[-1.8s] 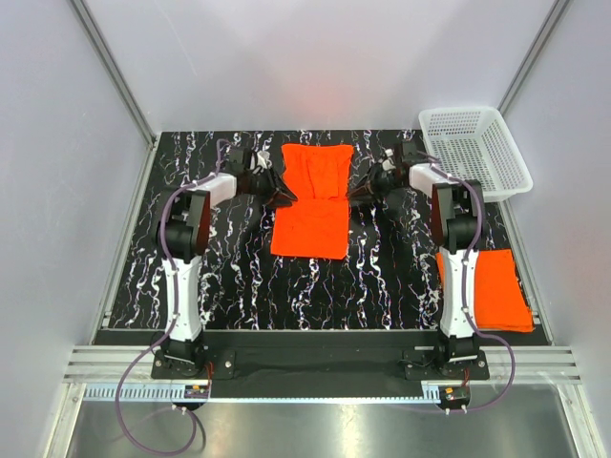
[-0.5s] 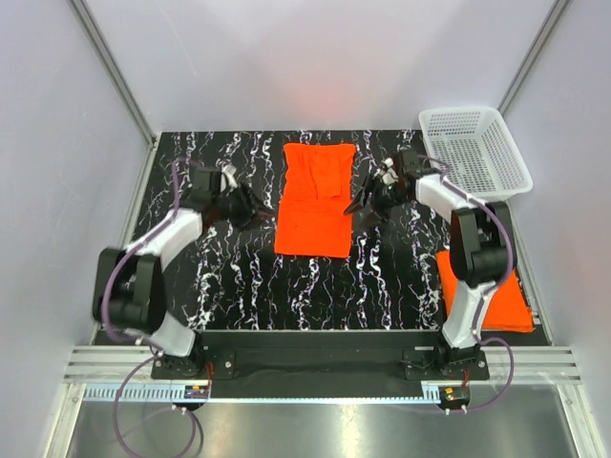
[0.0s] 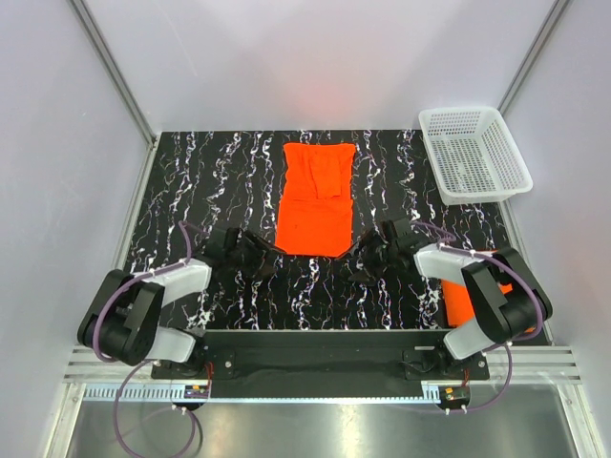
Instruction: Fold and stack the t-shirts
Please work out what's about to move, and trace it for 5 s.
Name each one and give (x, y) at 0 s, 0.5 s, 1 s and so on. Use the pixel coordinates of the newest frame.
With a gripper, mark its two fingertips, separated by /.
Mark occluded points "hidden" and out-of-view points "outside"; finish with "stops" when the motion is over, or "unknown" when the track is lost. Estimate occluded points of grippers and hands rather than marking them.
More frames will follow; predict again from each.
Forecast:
orange t-shirt: (316, 200) (316, 200) (316, 200) (316, 200) (319, 211) (322, 242) (326, 257) (324, 250) (321, 241) (322, 232) (322, 222)
robot's left gripper: (276, 267)/(284, 251) (279, 259)/(282, 248) (275, 255)/(277, 245) (275, 250)/(276, 246) (281, 258)/(281, 258) (281, 285)/(281, 285) (285, 304)/(285, 304) (283, 261)/(283, 261) (281, 217)/(281, 217) (284, 196)/(284, 196) (290, 183)/(290, 181)
robot's right gripper: (337, 259)/(349, 276) (341, 250)/(347, 265) (342, 249)/(345, 261) (341, 250)/(343, 257) (350, 264)/(350, 264) (359, 297)/(359, 297) (369, 311)/(369, 311) (367, 273)/(367, 273) (358, 225)/(358, 225) (358, 208)/(358, 208) (358, 194)/(359, 196)

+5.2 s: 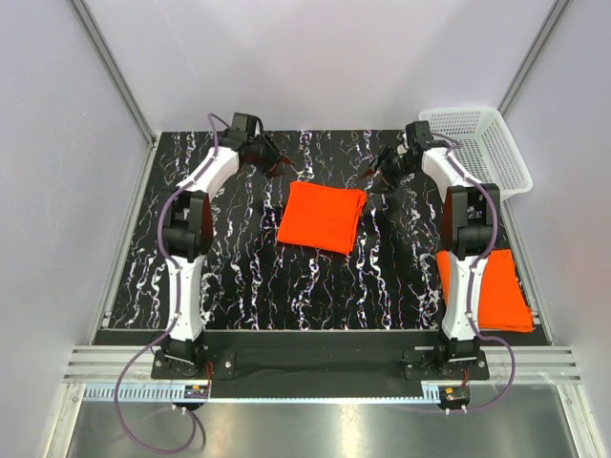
orange t-shirt: (322, 218) (322, 218) (309, 234) (298, 248) (298, 248) (298, 248) (298, 248) (298, 249) (301, 249) (304, 250) (307, 249)
robot's left gripper: (286, 171)/(293, 163) (291, 214)/(302, 208) (287, 228)/(301, 222) (297, 227)/(314, 223) (311, 237)/(327, 237) (308, 239)/(323, 240) (313, 241)/(322, 241) (317, 238)/(318, 238) (321, 234)/(322, 234) (325, 235)/(326, 235) (329, 234)/(330, 234)
robot's right gripper: (358, 179)/(368, 191) (361, 177)/(365, 180) (350, 203)/(353, 205) (345, 254)/(352, 258) (352, 243)/(358, 247) (348, 243)/(352, 246) (341, 241)/(342, 243) (328, 244)/(328, 244) (324, 249)/(324, 249) stops

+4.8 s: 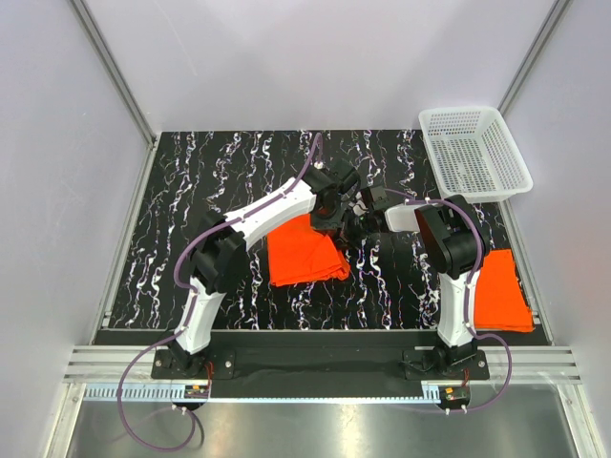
orange t-shirt: (305, 250) (309, 248) (308, 248) (309, 247) (309, 247) (307, 245) (300, 237) (300, 237) (299, 235) (297, 231) (297, 228)
robot's left gripper: (328, 234)/(329, 234) (336, 230)/(338, 230) (328, 235)/(336, 235) (293, 208)/(315, 205) (265, 269)/(285, 261) (281, 284)/(290, 280) (316, 292)/(329, 288) (293, 186)/(303, 185) (290, 189)/(302, 190) (249, 198)/(261, 195) (253, 198)/(269, 193)
robot's right gripper: (325, 249)/(325, 249) (325, 249)/(325, 249) (331, 249)/(331, 249) (356, 234)/(369, 241) (352, 284)/(361, 289) (345, 283)/(345, 283) (363, 217)/(367, 220) (356, 222)/(366, 232) (352, 237)/(357, 243) (345, 236)/(345, 236) (343, 196)/(351, 203)

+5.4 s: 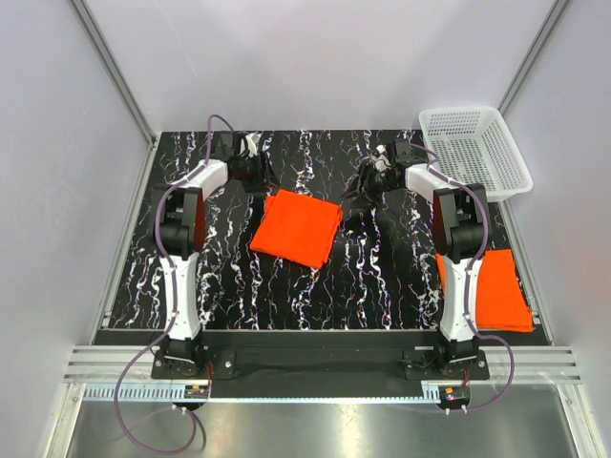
robot's left gripper: (269, 189)/(280, 185) (278, 190)/(289, 186) (283, 190)/(289, 187) (285, 191)/(285, 191) (273, 181)/(273, 181) (271, 197)/(271, 196) (247, 188)/(266, 183) (263, 203)/(278, 197) (270, 199)/(273, 197) (239, 181)/(261, 173) (262, 270)/(276, 248)
robot's right gripper: (341, 199)/(349, 206) (337, 196)/(345, 204) (333, 202)/(341, 210) (335, 210)/(335, 210) (337, 203)/(337, 203) (338, 208)/(338, 208) (335, 204)/(352, 214) (327, 203)/(339, 214) (328, 209)/(334, 215) (328, 205)/(342, 219) (339, 210)/(358, 224)

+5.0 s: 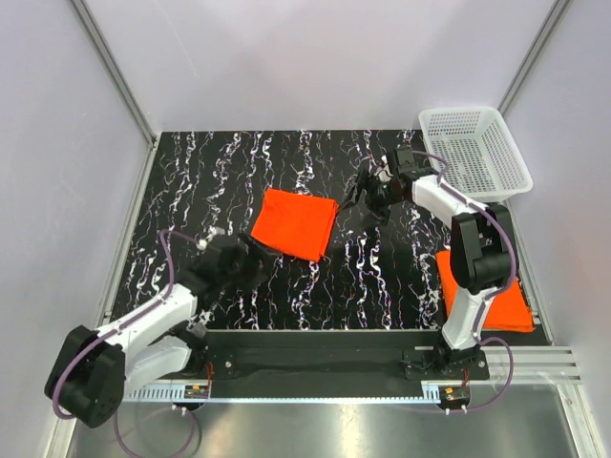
orange t-shirt: (293, 224) (293, 224) (294, 221) (299, 220) (301, 220) (305, 231) (353, 257) (410, 256) (446, 246) (467, 248) (473, 251)
robot's left gripper: (265, 274)/(279, 251) (305, 270)/(311, 250) (312, 252)/(312, 252) (315, 239)/(315, 239) (314, 237)/(314, 237) (317, 247)/(318, 236) (294, 277)/(306, 264) (293, 285)/(308, 277) stops
robot's right gripper: (339, 211)/(358, 225) (345, 225)/(365, 238) (337, 225)/(357, 240) (327, 214)/(342, 232) (320, 216)/(332, 235) (328, 224)/(328, 224) (384, 243)/(384, 243) (446, 251)/(446, 251) (485, 236)/(485, 236) (503, 243)/(503, 243) (509, 245)/(509, 245)

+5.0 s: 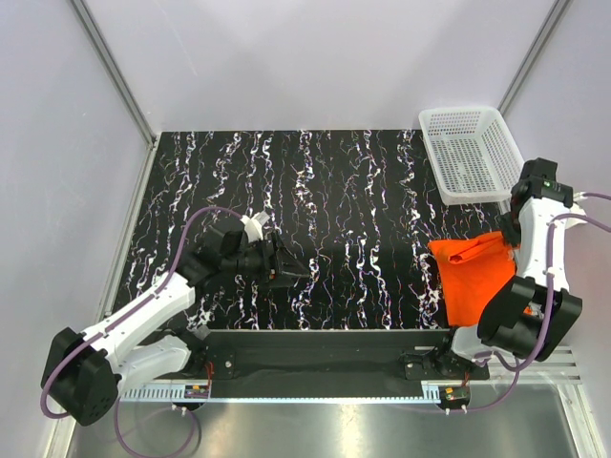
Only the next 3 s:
orange t-shirt: (473, 251) (474, 256) (474, 266) (474, 280) (480, 288) stops
robot's left gripper: (294, 282)/(308, 272) (295, 282)/(309, 272) (293, 283)/(307, 274) (292, 285)/(306, 274) (290, 288)/(303, 278) (282, 295)/(295, 284) (275, 311)/(282, 300)
robot's right gripper: (509, 244)/(509, 244) (514, 249)/(514, 249) (510, 273)/(510, 273) (511, 292)/(511, 292) (520, 292)/(531, 315) (435, 236)/(454, 255) (335, 291)/(362, 305)

